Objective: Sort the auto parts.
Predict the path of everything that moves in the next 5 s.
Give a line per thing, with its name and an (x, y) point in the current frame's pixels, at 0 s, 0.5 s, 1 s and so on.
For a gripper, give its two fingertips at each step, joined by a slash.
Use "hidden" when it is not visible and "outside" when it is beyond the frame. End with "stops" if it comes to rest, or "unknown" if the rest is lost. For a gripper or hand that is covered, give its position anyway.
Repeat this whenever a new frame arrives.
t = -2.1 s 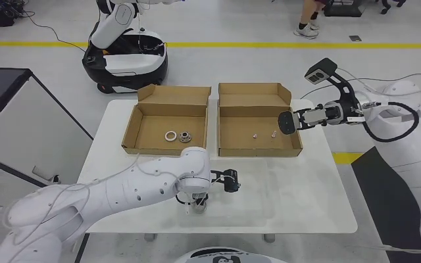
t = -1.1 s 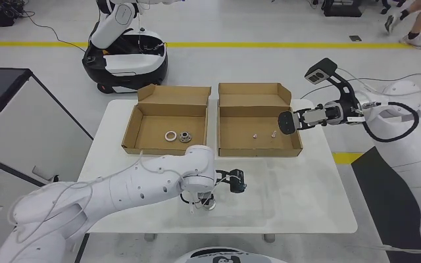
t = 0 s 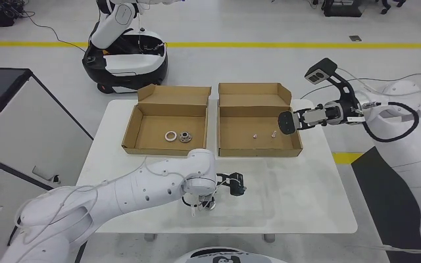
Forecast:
silver metal ring: (209, 204) (209, 204) (208, 200) (205, 198) (207, 171) (203, 168) (201, 165) (201, 159) (195, 153) (170, 145) (169, 144)
robot's left gripper: (208, 191)/(207, 206) (208, 198)/(208, 199) (208, 192)/(207, 192) (204, 190)/(204, 191) (208, 163)/(208, 163) (206, 165)/(206, 165) (207, 165)/(207, 166) (210, 157)/(209, 157) (209, 151)/(208, 152) (188, 138)/(187, 138) (164, 131)/(163, 132)

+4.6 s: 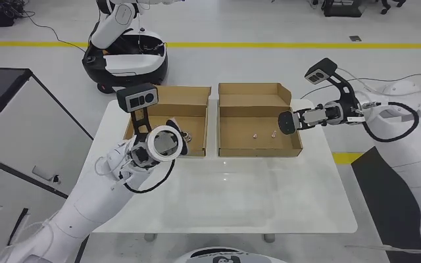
silver metal ring: (164, 143) (170, 144) (176, 145) (154, 138) (161, 140) (166, 142) (145, 136) (145, 137) (159, 121) (192, 98) (213, 86)
robot's left gripper: (182, 136)/(181, 137) (166, 131)/(164, 131) (190, 138)/(189, 139) (156, 125)/(155, 126) (187, 137)/(186, 138) (181, 134)/(180, 134) (164, 129)/(162, 129) (164, 129)/(163, 129) (169, 124)/(167, 125) (206, 89)/(205, 89) (221, 82)/(221, 82)

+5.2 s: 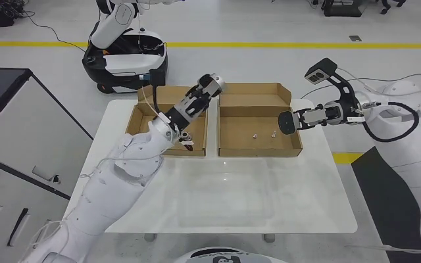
silver metal ring: (217, 84) (201, 79) (191, 83) (180, 90) (173, 97) hidden (152, 117) (152, 127) stops
robot's left gripper: (219, 81)/(219, 81) (197, 77)/(198, 77) (183, 86)/(184, 86) (174, 89)/(175, 89) (164, 101)/(164, 101) (157, 110)/(158, 110) (149, 120)/(150, 120) (146, 131)/(147, 130) (143, 133)/(151, 130) (129, 128)/(161, 117) (129, 112)/(164, 99)

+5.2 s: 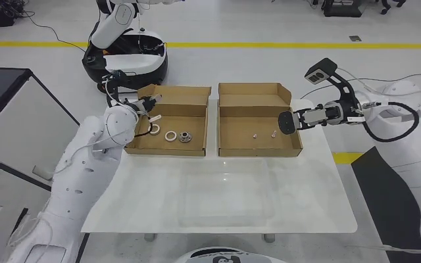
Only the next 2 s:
robot's left gripper: (127, 107)/(163, 97) (119, 100)/(151, 94) stops

